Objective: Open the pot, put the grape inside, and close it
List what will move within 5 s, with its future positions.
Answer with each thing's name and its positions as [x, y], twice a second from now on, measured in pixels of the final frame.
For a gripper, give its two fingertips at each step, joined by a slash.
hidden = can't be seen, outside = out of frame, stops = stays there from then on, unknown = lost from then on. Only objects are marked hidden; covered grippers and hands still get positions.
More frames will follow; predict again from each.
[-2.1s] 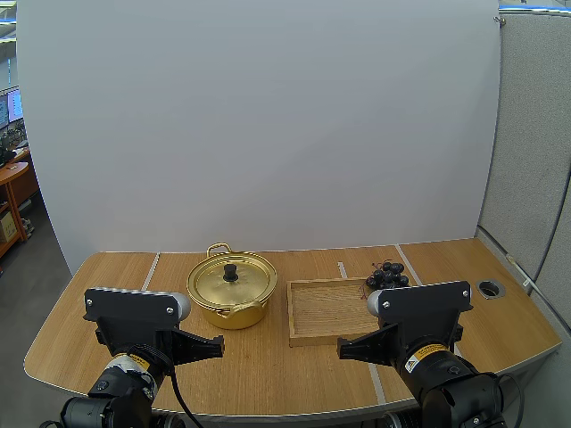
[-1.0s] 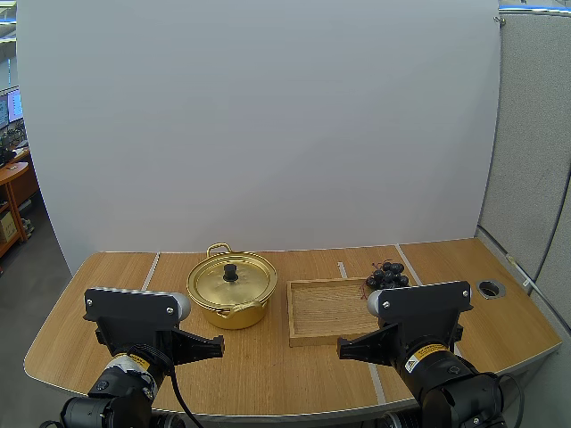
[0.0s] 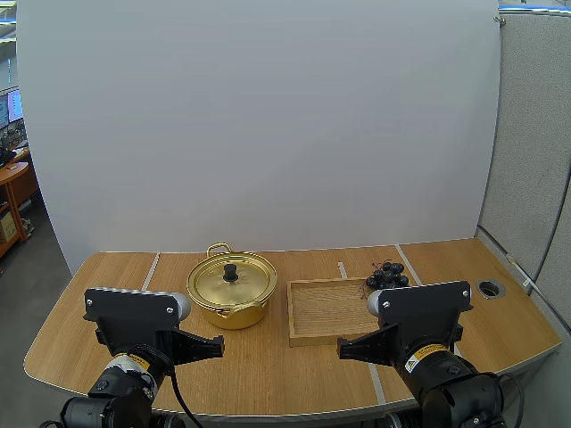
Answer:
robot's left gripper: [175, 313]/[175, 313] [175, 313]/[175, 313] [175, 313]/[175, 313] [175, 313]/[175, 313] [175, 313]/[175, 313] [170, 289]/[170, 289] [153, 267]/[153, 267] [139, 240]/[139, 240] [146, 230]/[146, 230] [164, 217]/[164, 217] [178, 237]/[182, 238]
robot's right gripper: [386, 322]/[386, 322] [386, 322]/[386, 322] [386, 322]/[386, 322] [386, 322]/[386, 322] [385, 322]/[385, 322] [391, 311]/[391, 311] [408, 261]/[408, 261] [424, 240]/[424, 240] [424, 240]/[424, 240] [405, 257]/[405, 257] [399, 269]/[399, 269]

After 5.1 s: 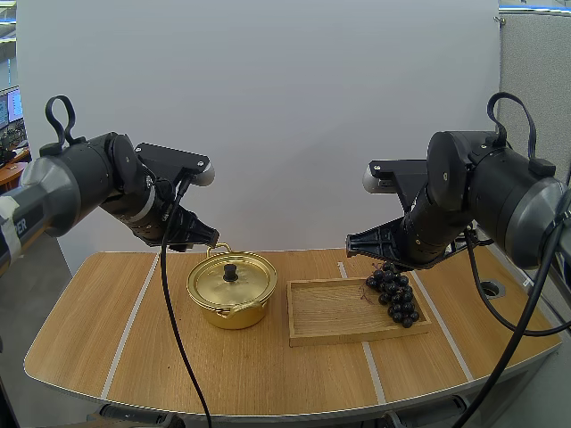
gold pot lid with black knob: [231, 279] [231, 279] [231, 279] [231, 279] [231, 279] [231, 279] [231, 279] [231, 279] [228, 276] [220, 171] [192, 52]
robot's left gripper: [176, 237]/[185, 240] [161, 230]/[201, 244] [161, 223]/[201, 237] [197, 221]/[229, 239] [217, 234]/[243, 252] [222, 250]/[245, 266] [223, 262]/[245, 279] [224, 268]/[243, 284] [228, 266]/[236, 272] [218, 155]/[229, 162] [180, 24]/[195, 31]
robot's right gripper: [399, 268]/[399, 268] [374, 254]/[423, 256] [373, 254]/[423, 257] [370, 253]/[420, 258] stops

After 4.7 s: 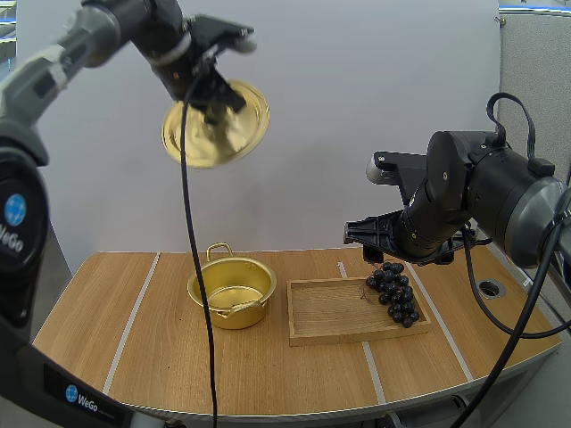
gold pot lid with black knob: [215, 124] [177, 4] hidden hidden hidden hidden hidden hidden hidden hidden hidden
robot's left gripper: [208, 103]/[221, 111] outside outside stops
robot's right gripper: [370, 258]/[420, 261] [371, 257]/[421, 260] [371, 259]/[417, 259] [403, 259]/[446, 261] [389, 280]/[428, 282] [388, 289]/[425, 290] [386, 298]/[422, 299] [384, 300]/[421, 302] [384, 300]/[421, 302] [391, 301]/[413, 302] [391, 295]/[412, 296]

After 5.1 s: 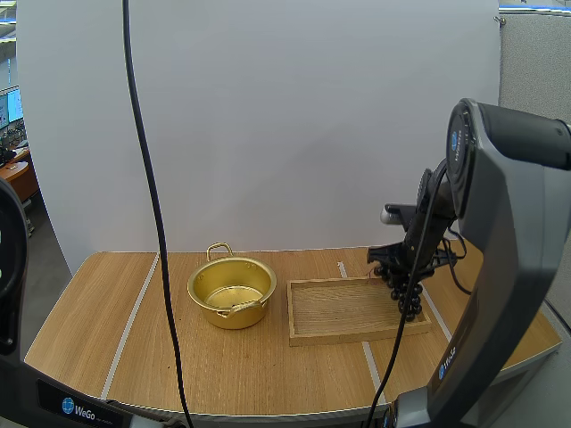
bunch of dark grapes: [399, 284] [404, 231] [353, 202] [281, 223] [241, 234] [235, 243] [238, 269] [238, 280] [235, 284] stops
robot's right gripper: [393, 286]/[414, 287] [403, 232]/[424, 233] [351, 202]/[371, 198] [271, 220]/[288, 214] [240, 238]/[255, 231] [233, 245]/[247, 239] [235, 266]/[248, 260] [236, 286]/[248, 280] [233, 294]/[245, 287] [232, 294]/[244, 287] [220, 294]/[250, 278]

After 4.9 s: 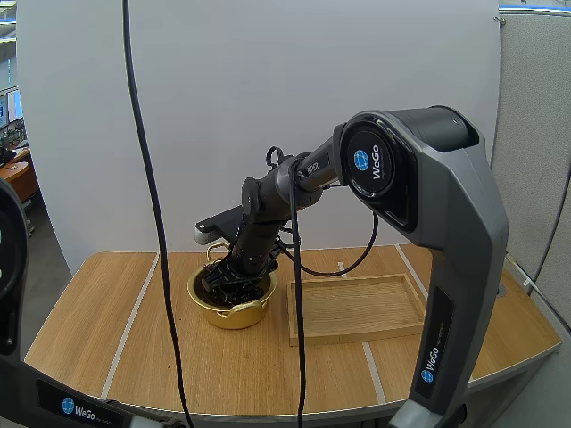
robot's right gripper: [221, 298]/[251, 282] [213, 250]/[246, 234] [217, 217]/[255, 201] [237, 211]/[281, 193] [304, 234]/[338, 216] [343, 291]/[343, 291] [350, 296]/[350, 296] [345, 307]/[345, 307] [343, 297]/[343, 297] stops

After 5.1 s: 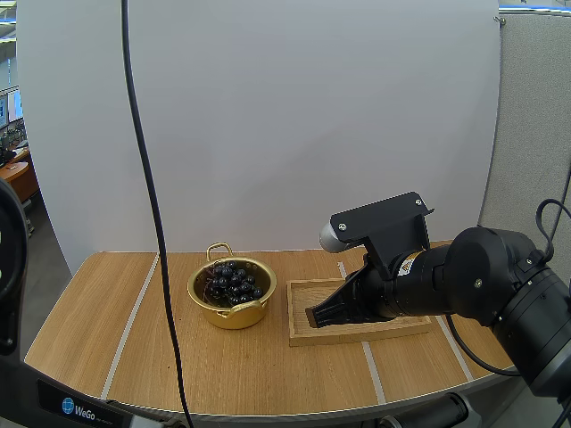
gold pot lid with black knob: hidden [180, 8] [200, 96] [214, 184] [224, 237] [229, 263] [233, 270] [234, 275] stops
robot's left gripper: outside outside [190, 75]/[203, 83] [211, 173]/[221, 182] [224, 224]/[232, 232] [229, 254]/[236, 261] [233, 267]/[240, 273] [234, 264]/[241, 271] [234, 268]/[241, 274] [232, 273]/[239, 279] [224, 265]/[243, 283]

